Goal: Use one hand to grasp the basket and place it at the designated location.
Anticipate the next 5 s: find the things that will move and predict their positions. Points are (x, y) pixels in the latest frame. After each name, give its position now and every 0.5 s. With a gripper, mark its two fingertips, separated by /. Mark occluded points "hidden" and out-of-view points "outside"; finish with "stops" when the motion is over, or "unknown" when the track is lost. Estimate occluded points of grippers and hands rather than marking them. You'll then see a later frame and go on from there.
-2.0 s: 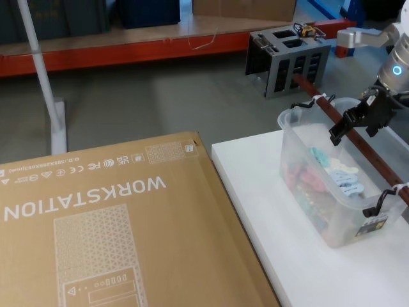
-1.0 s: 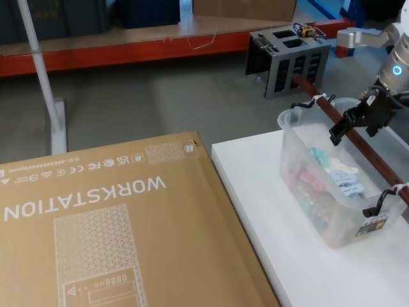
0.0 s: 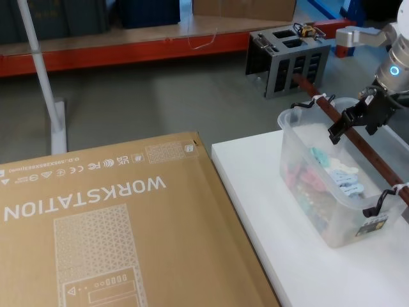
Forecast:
clear plastic basket with brown handle: (345, 169) (345, 169) (345, 169) (345, 169) (346, 169) (347, 166) (341, 159) (330, 147) (313, 143) (286, 150) (261, 156)
robot's right gripper: (365, 153)/(344, 120) (362, 155)/(341, 123) (363, 159)/(342, 126) (360, 155)/(346, 133) (357, 147)/(352, 139) (358, 147)/(353, 139) (355, 134)/(349, 126) (345, 124)/(339, 117) (319, 121)/(311, 114) (292, 127)/(283, 121) (268, 137)/(258, 132)

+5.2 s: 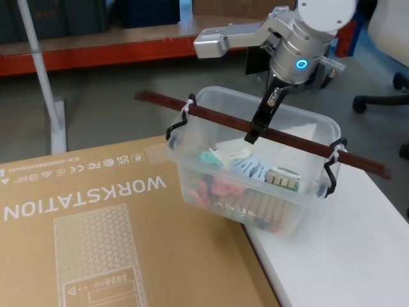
clear plastic basket with brown handle: (252, 159) (234, 170) (217, 188) (200, 212) (186, 234) (175, 251) (174, 260) stops
robot's right gripper: (260, 139)/(250, 134) (241, 150)/(231, 146) (222, 167)/(211, 166) (207, 190)/(196, 190) (189, 214)/(177, 214) (179, 231)/(167, 232) (179, 243)/(167, 244) (181, 245)/(169, 247) (186, 243)/(164, 246) (197, 236)/(153, 239) (200, 225)/(151, 227)

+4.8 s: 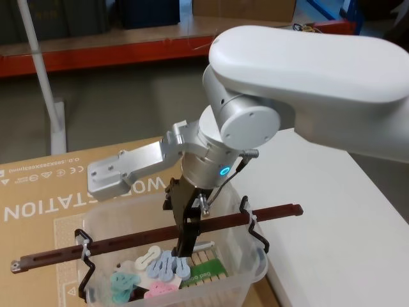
robot's right gripper: (200, 229)/(152, 233) (199, 215)/(150, 215) (198, 190)/(148, 184) (199, 182)/(149, 175) (199, 190)/(149, 186) (199, 205)/(150, 203) (199, 216)/(150, 217) (202, 226)/(154, 231) (203, 227)/(155, 233) (202, 228)/(155, 234) (201, 230)/(158, 235)

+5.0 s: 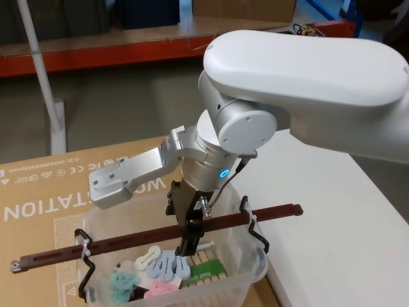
clear plastic basket with brown handle: (173, 260) (173, 260) (173, 258) (170, 242) (174, 218) (192, 192) (219, 170) (253, 154) (287, 147) (309, 147) (324, 150)
robot's right gripper: (201, 230)/(158, 235) (189, 231)/(168, 233) (185, 230)/(173, 232) (183, 221)/(171, 221) (187, 192)/(175, 191) (204, 166)/(193, 162) (232, 144)/(222, 139) (265, 126)/(256, 120) (296, 116)/(289, 109) (328, 115)/(322, 107) (351, 117)/(346, 109)

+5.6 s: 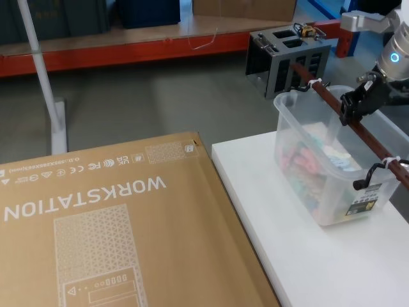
robot's right gripper: (353, 125)/(349, 117) (348, 131)/(344, 123) (349, 138)/(344, 130) (351, 140)/(343, 125) (355, 137)/(338, 108) (360, 121)/(342, 87) (358, 113)/(342, 77) stops

